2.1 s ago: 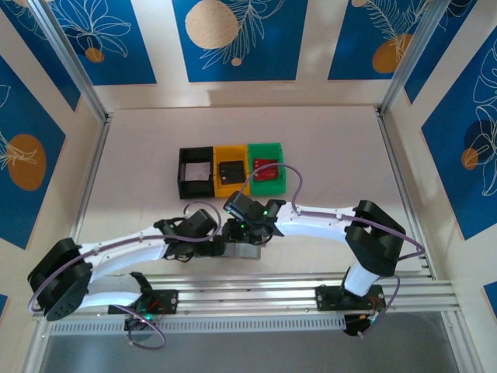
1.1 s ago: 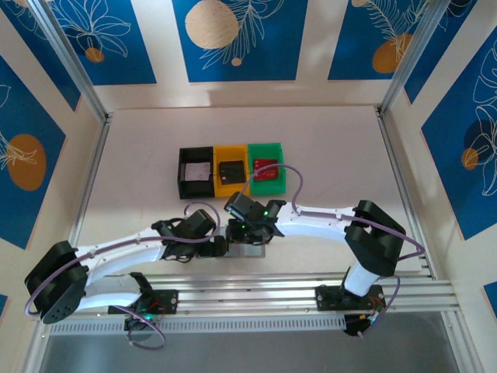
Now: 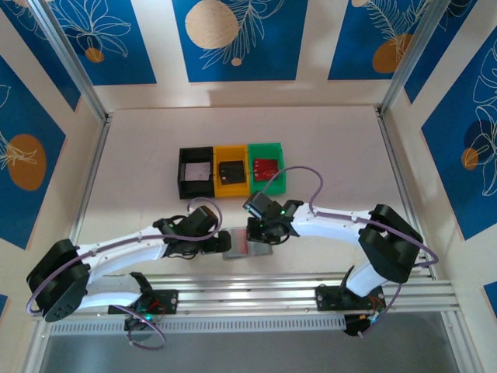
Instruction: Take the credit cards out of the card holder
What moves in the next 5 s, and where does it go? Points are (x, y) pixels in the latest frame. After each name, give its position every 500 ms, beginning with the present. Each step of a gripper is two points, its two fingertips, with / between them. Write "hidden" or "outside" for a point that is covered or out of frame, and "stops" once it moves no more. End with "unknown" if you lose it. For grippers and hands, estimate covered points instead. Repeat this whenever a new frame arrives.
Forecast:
robot's left gripper: (200, 247)/(226, 244) (216, 238)/(237, 234) (228, 236)/(245, 231) (228, 240)/(244, 235) (228, 240)/(244, 235) (228, 241)/(243, 236) (229, 242)/(243, 237) (229, 241)/(244, 237) (233, 238)/(246, 233) (241, 234)/(254, 229) (251, 235)/(264, 230)
robot's right gripper: (251, 236)/(255, 236) (261, 240)/(262, 240) (260, 239)/(261, 239) (260, 239)/(260, 239) (260, 239)/(260, 239) (260, 239)/(260, 239) (259, 238)/(260, 239) (259, 239)/(259, 239) (258, 239)/(258, 239) (259, 240)/(259, 240) (268, 235)/(269, 235)

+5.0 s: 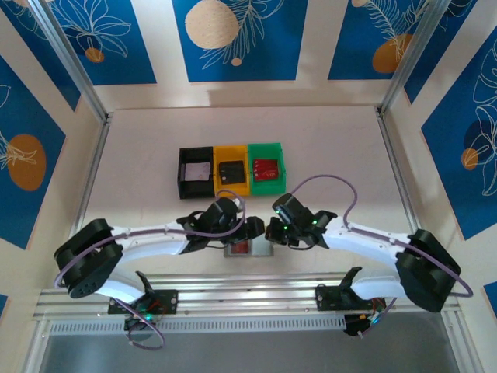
robot's left gripper: (251, 235)/(265, 230) (252, 235)/(267, 230) (215, 229)/(237, 227) (197, 240)/(221, 238) (197, 245)/(221, 244) (201, 247)/(226, 246) (203, 250)/(228, 249) stops
robot's right gripper: (269, 234)/(269, 234) (282, 232)/(282, 233) (276, 232)/(283, 234) (263, 230)/(269, 232) (255, 234)/(260, 236) (248, 235)/(252, 237) stops

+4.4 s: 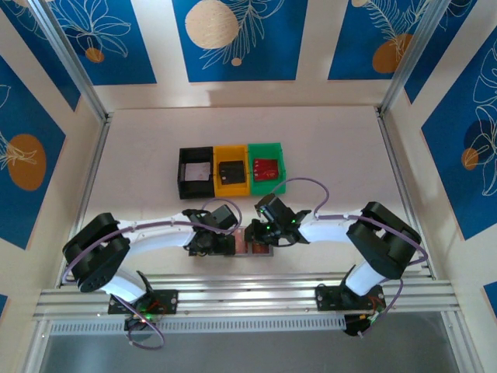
red credit card: (239, 241) (239, 240) (239, 240) (239, 239) (243, 239) (248, 238) (256, 233) (254, 237) (249, 250) (248, 255) (247, 250)
robot's left gripper: (203, 252)/(228, 252) (203, 252)/(228, 252) (203, 253)/(228, 253) (202, 253)/(228, 253) (202, 253)/(228, 253) (203, 253)/(228, 253) (203, 250)/(229, 250) (214, 224)/(236, 232) (233, 236)/(246, 245) (241, 244)/(245, 247) (243, 247)/(243, 247)
robot's right gripper: (245, 238)/(248, 238) (246, 237)/(248, 237) (245, 236)/(248, 237) (246, 236)/(246, 236) (250, 235)/(250, 236) (255, 234)/(255, 234) (264, 231)/(264, 231) (263, 231)/(263, 231) (256, 245)/(256, 245) stops

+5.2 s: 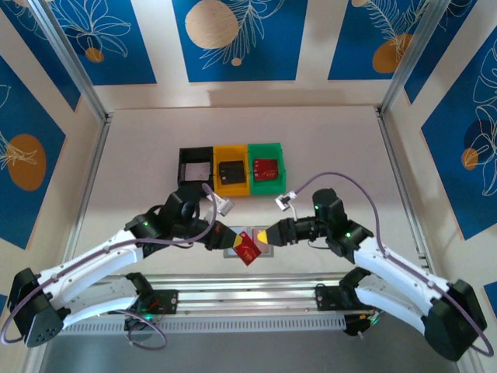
red credit card: (246, 248) (247, 239) (248, 229) (249, 225) (254, 213) (267, 186) (266, 169) stops
robot's left gripper: (241, 240)/(241, 240) (237, 225)/(237, 225) (239, 221)/(239, 221) (241, 220)/(241, 220) (235, 224)/(242, 222) (206, 201)/(225, 201) (189, 203)/(213, 206) (184, 206)/(208, 211) stops
robot's right gripper: (258, 237)/(262, 234) (263, 241)/(267, 237) (257, 239)/(261, 235) (256, 230)/(258, 229) (258, 226)/(258, 226) (276, 188)/(276, 188) (274, 170)/(274, 170) (269, 166)/(270, 166) (266, 170)/(266, 170) stops

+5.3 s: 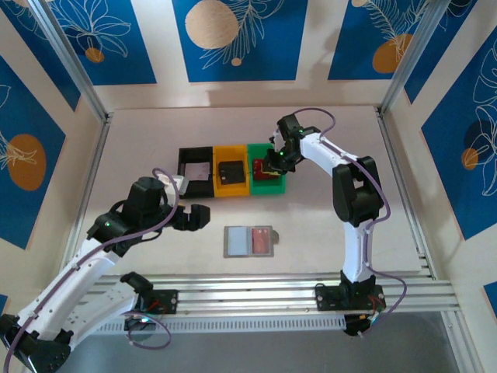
robot's left gripper: (183, 206)/(208, 211) (183, 207)/(208, 211) (196, 219)/(217, 217) (223, 237)/(242, 235) (237, 242)/(255, 240) (243, 240)/(257, 237) (245, 241)/(256, 239) (249, 240)/(256, 238) stops
robot's right gripper: (265, 171)/(269, 172) (267, 160)/(274, 161) (267, 168)/(273, 169) (267, 228)/(272, 229) (264, 235)/(268, 236) stops

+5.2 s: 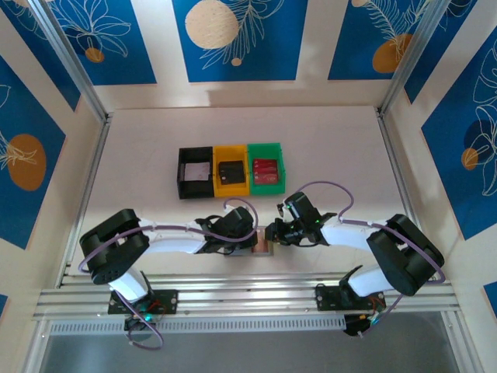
red credit card: (261, 241) (259, 240) (257, 239) (255, 237) (252, 235) (251, 234) (250, 233) (253, 231) (257, 231) (260, 234) (257, 239)
robot's left gripper: (250, 239)/(255, 239) (251, 238)/(253, 237) (252, 236)/(252, 236) (253, 232)/(253, 232) (249, 232)/(250, 232) (243, 229)/(243, 229) (241, 229)/(241, 229) (246, 229)/(246, 229) (250, 228)/(250, 228) (251, 231)/(251, 231) (225, 218)/(239, 222)

